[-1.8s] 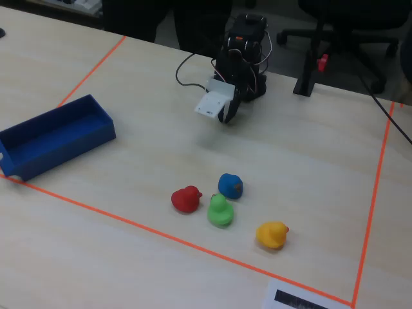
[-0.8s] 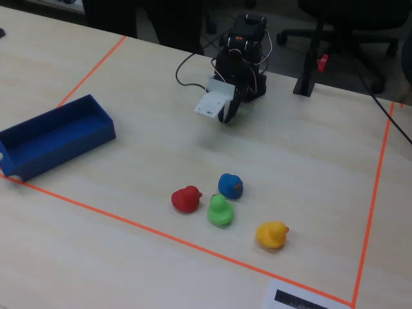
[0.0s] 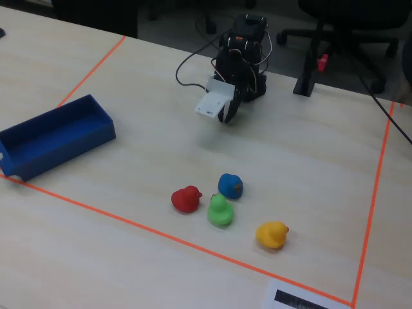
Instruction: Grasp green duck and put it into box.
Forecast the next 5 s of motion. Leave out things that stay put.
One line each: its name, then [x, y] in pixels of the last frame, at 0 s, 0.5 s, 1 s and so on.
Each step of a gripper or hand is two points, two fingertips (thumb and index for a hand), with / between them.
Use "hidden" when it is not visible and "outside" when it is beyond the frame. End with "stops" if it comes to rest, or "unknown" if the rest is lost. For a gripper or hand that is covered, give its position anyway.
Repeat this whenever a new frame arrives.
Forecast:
green duck: [220, 211] [220, 211] [220, 211] [220, 211] [220, 211] [220, 211] [221, 211] [221, 211] [219, 212] [216, 214] [202, 182]
gripper: [223, 123]/[223, 123] [223, 123]/[223, 123] [211, 120]/[222, 123] [212, 164]/[238, 167] [209, 199]/[241, 203] [210, 210]/[241, 215] [211, 218]/[244, 222] [206, 218]/[238, 223] [206, 214]/[234, 218] [205, 215]/[210, 216] [196, 184]/[201, 185]

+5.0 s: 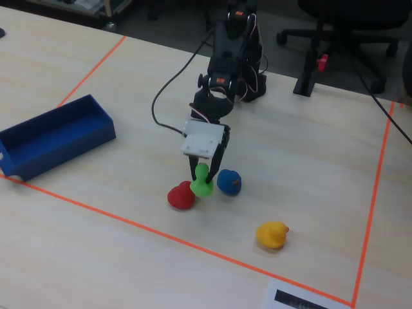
green duck: [202, 182] [149, 129] [85, 107] [44, 102] [45, 122] [52, 136] [55, 141] stops
human hand: outside outside outside [398, 133]/[401, 146] [384, 148]/[387, 165] [383, 148]/[385, 165] [386, 140]/[388, 156] outside outside outside outside
gripper: [196, 184]/[201, 185] [144, 129]/[148, 131] [58, 78]/[58, 80] [38, 100]/[39, 102] [43, 124]/[44, 126] [45, 129]/[47, 136] [38, 118]/[40, 128] [69, 93]/[70, 94] [167, 95]/[167, 95] [213, 119]/[213, 119] [219, 125]/[219, 125]

